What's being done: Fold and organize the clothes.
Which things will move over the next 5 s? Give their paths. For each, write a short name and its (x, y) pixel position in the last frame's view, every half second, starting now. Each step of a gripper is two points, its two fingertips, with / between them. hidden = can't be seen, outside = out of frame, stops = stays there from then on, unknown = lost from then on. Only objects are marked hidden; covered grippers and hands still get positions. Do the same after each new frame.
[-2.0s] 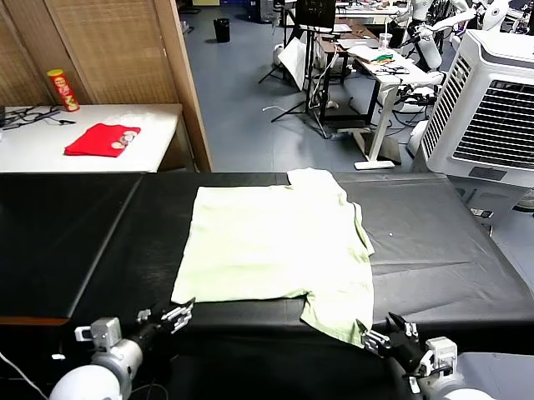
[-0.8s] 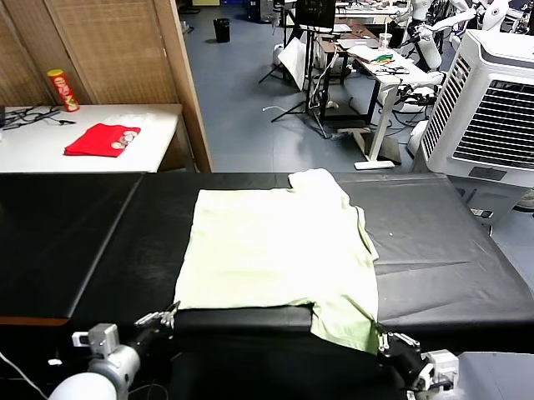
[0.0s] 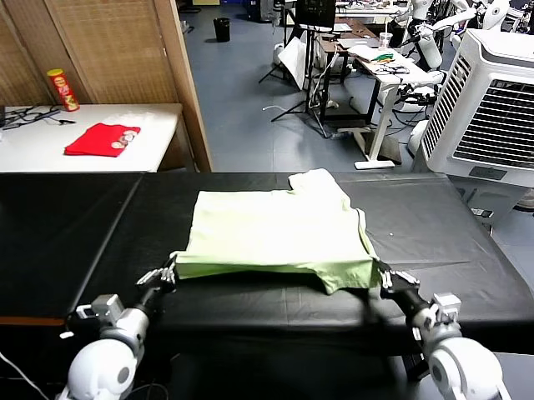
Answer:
light green shirt: (279, 233) (278, 227) (278, 225) (278, 224) (278, 224) (276, 230) (275, 242) (272, 256) stops
robot's left gripper: (178, 256)/(180, 255) (181, 240)/(183, 240) (178, 236)/(190, 235) (173, 255)/(202, 255) (185, 264)/(197, 264) (182, 266)/(185, 267) (176, 281)/(178, 281) (170, 299)/(173, 300) (138, 300)/(171, 303) (148, 228)/(177, 228) (171, 210)/(196, 210)
robot's right gripper: (375, 247)/(373, 248) (359, 230)/(357, 230) (371, 226)/(347, 231) (372, 252)/(346, 258) (358, 260)/(352, 262) (363, 259)/(361, 259) (361, 284)/(359, 285) (362, 302)/(351, 306) (382, 274)/(349, 283) (368, 202)/(340, 206) (349, 190)/(324, 193)

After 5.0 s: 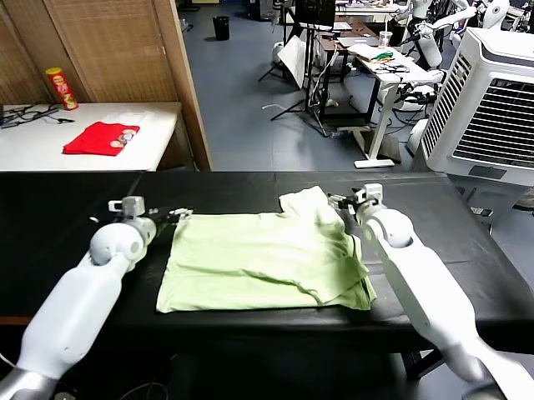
light green shirt: (270, 258) (270, 258) (270, 258) (268, 258) (265, 262) (264, 271) stops
robot's left gripper: (171, 210)/(196, 210) (176, 218)/(199, 217) (191, 219)/(193, 219) (182, 212)/(185, 212) (177, 225)/(179, 226) (171, 246)/(173, 246) (168, 271)/(170, 271) (157, 271)/(179, 274) (160, 250)/(188, 249) (165, 254)/(189, 251) (170, 247)/(173, 246)
robot's right gripper: (349, 190)/(324, 193) (333, 192)/(312, 195) (323, 195)/(321, 195) (329, 188)/(327, 188) (343, 213)/(341, 214) (348, 246)/(346, 247) (353, 266)/(350, 266) (374, 257)/(345, 263) (363, 226)/(336, 231) (348, 235)/(332, 238) (343, 235)/(339, 235)

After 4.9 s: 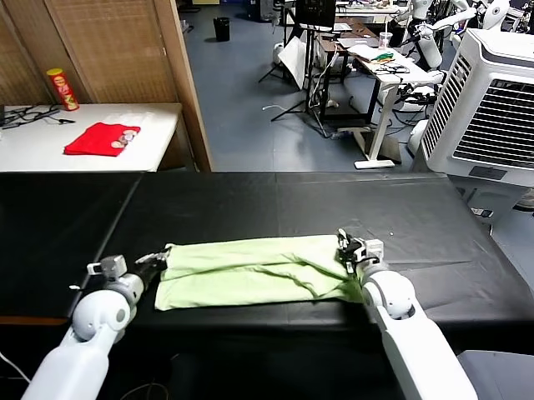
light green shirt: (264, 271) (263, 270) (263, 270) (263, 270) (245, 270) (203, 269) (216, 268) (232, 268) (237, 269) stops
robot's left gripper: (172, 249)/(174, 249) (162, 240)/(175, 240) (150, 257)/(178, 255) (162, 274)/(180, 272) (170, 273)/(173, 273) (104, 258)/(108, 259) (173, 258)/(176, 258) (236, 259)/(239, 259) (260, 257)/(263, 257) (268, 254)/(283, 253) (210, 239)/(239, 239)
robot's right gripper: (343, 234)/(340, 235) (352, 236)/(333, 237) (364, 237)/(334, 242) (362, 238)/(332, 244) (363, 237)/(332, 243) (366, 239)/(334, 245) (377, 247)/(344, 251) (385, 257)/(352, 260) (385, 258)/(352, 261) (372, 252)/(340, 256) (314, 245)/(285, 255)

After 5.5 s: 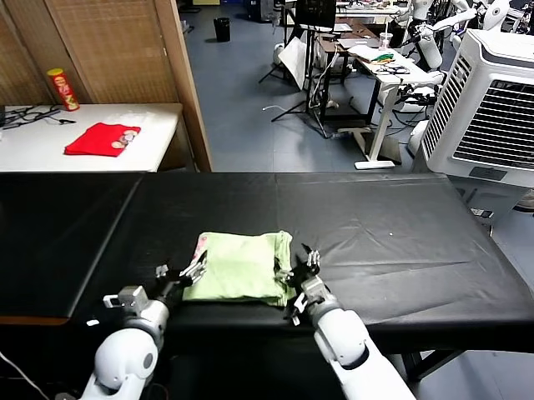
light green shirt: (241, 267) (241, 267) (236, 266) (194, 258) (141, 246) (137, 239) (189, 255) (200, 259) (200, 259) (215, 256) (234, 253)
robot's left gripper: (181, 254)/(210, 252) (187, 261)/(210, 252) (196, 262)/(203, 259) (170, 249)/(172, 248) (89, 218)/(93, 218) (131, 215)/(135, 215) (215, 232)/(219, 233) (209, 227)/(241, 234) (183, 229)/(216, 234) (159, 232)/(194, 235) (150, 242)/(184, 244)
robot's right gripper: (301, 247)/(274, 261) (303, 239)/(273, 249) (314, 232)/(283, 241) (334, 235)/(303, 242) (334, 238)/(303, 244) (340, 245)/(308, 252) (341, 252)/(310, 257) (306, 257)/(278, 261) (263, 260)/(241, 262) (257, 253)/(255, 253) (312, 244)/(301, 248)

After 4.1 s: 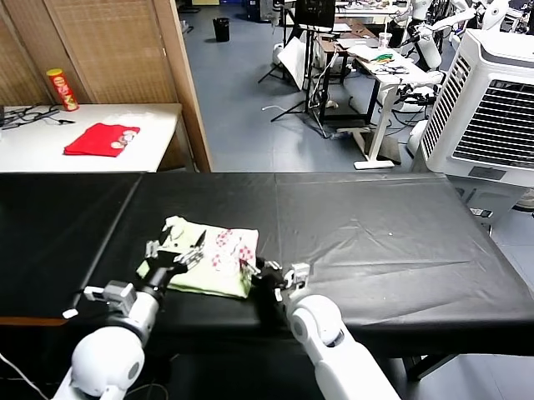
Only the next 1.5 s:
light green shirt: (200, 259) (219, 256) (238, 252) (257, 248)
robot's left gripper: (178, 229)/(212, 233) (156, 234)/(191, 236) (150, 243)/(184, 245) (149, 262)/(184, 264)
robot's right gripper: (257, 260)/(239, 262) (267, 249)/(265, 249) (322, 241)/(304, 248) (365, 247)/(332, 257)

